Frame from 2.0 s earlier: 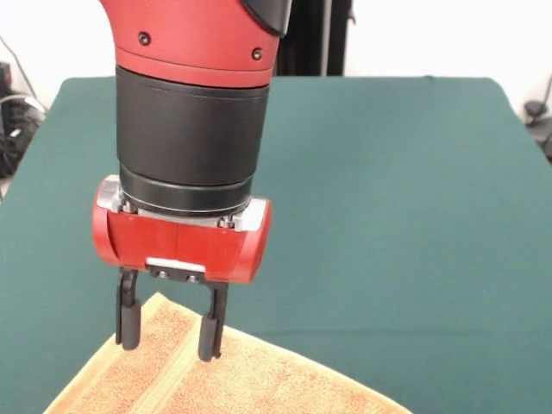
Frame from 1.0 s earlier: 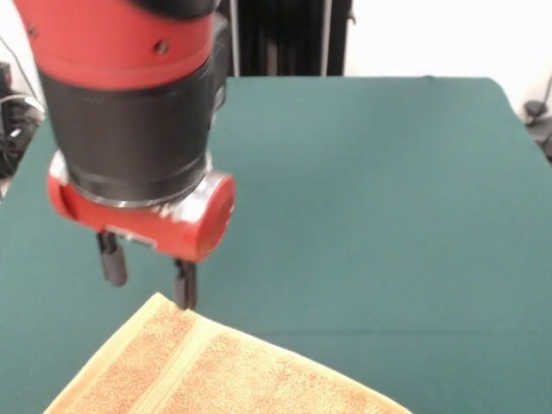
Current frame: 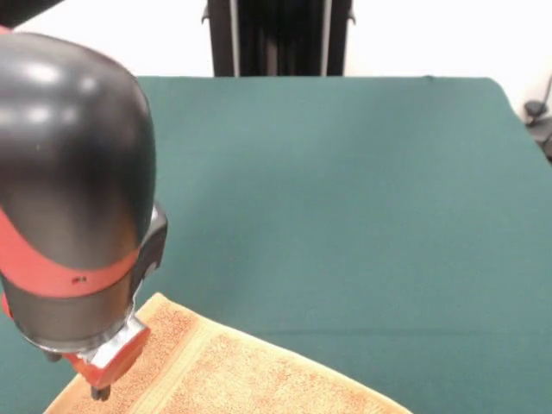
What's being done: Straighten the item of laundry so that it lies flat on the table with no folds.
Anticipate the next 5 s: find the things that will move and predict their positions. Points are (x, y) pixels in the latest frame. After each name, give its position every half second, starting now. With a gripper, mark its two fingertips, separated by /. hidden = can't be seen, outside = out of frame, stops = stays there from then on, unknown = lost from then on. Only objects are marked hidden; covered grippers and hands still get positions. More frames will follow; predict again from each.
orange towel: (209, 373) (209, 373) (207, 377) (199, 380) (198, 379) (200, 375) stops
gripper: (97, 398)/(63, 368) outside/(77, 400) outside outside outside outside outside (164, 401)/(127, 383) (169, 369)/(132, 354) (168, 364)/(131, 350) (166, 363)/(128, 349)

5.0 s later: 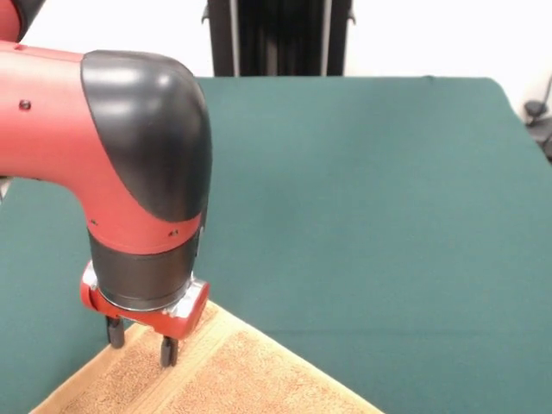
gripper: (166, 363)/(128, 349) (164, 366)/(125, 355) (164, 365)/(122, 356) (163, 355)/(122, 346) (160, 325)/(121, 316) (154, 303)/(117, 293) (154, 286)/(119, 274) (150, 261)/(116, 246) (129, 280)/(90, 258) (107, 362)/(67, 335) outside/(98, 393)

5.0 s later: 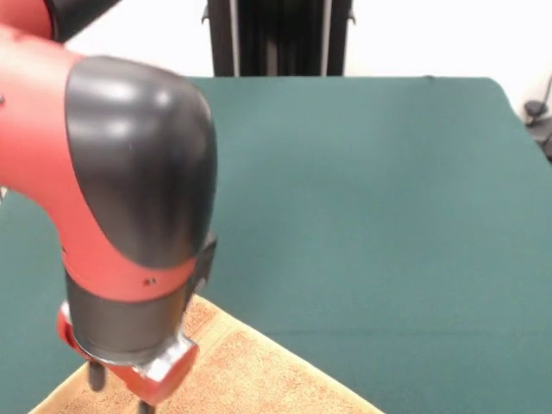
gripper: outside/(97, 393) outside outside/(158, 395) (206, 397)/(176, 371) (215, 365)/(181, 344) (207, 337)/(174, 319) (199, 329)/(167, 310) (186, 321)/(175, 314) (171, 313)/(171, 313) (167, 311)/(167, 311) (158, 332)/(158, 332)

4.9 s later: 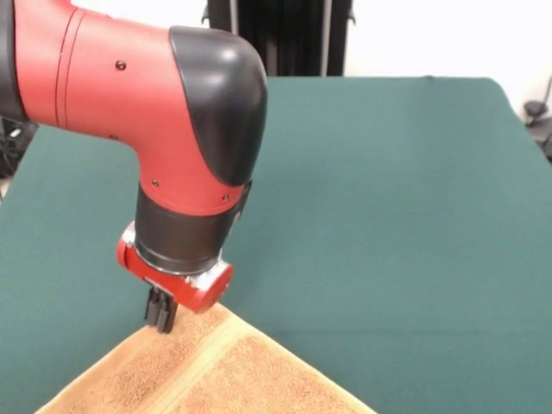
orange towel: (202, 374) (200, 381) (201, 384) (196, 387) stops
gripper: (161, 325)/(161, 325) (143, 357)/(143, 357) (142, 367)/(142, 367) (147, 379)/(127, 361) (153, 384)/(125, 358) (153, 385)/(125, 358) (151, 389)/(123, 363) (141, 388)/(141, 388) (141, 388)/(141, 388) (141, 389)/(141, 389) (146, 387)/(146, 387)

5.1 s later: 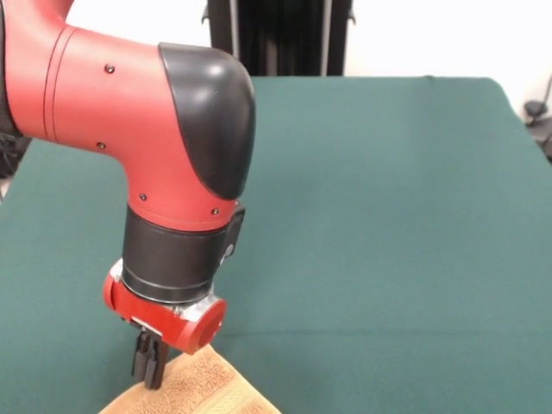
gripper: (146, 386)/(146, 386) (154, 376)/(154, 376) (163, 353)/(163, 353) (174, 334)/(174, 334) (170, 331)/(170, 331) (152, 363)/(152, 363) (72, 382)/(72, 382) (46, 381)/(46, 381) (58, 343)/(58, 343) (55, 345)/(55, 345) (36, 370)/(36, 370)

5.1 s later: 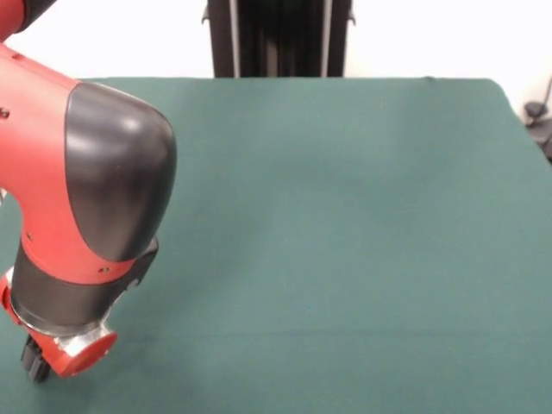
gripper: (32, 376)/(32, 376) (13, 382)/(13, 382) (2, 388)/(2, 388) (4, 390)/(4, 390) (7, 390)/(7, 390) (9, 392)/(9, 392) (5, 398)/(5, 398) stops

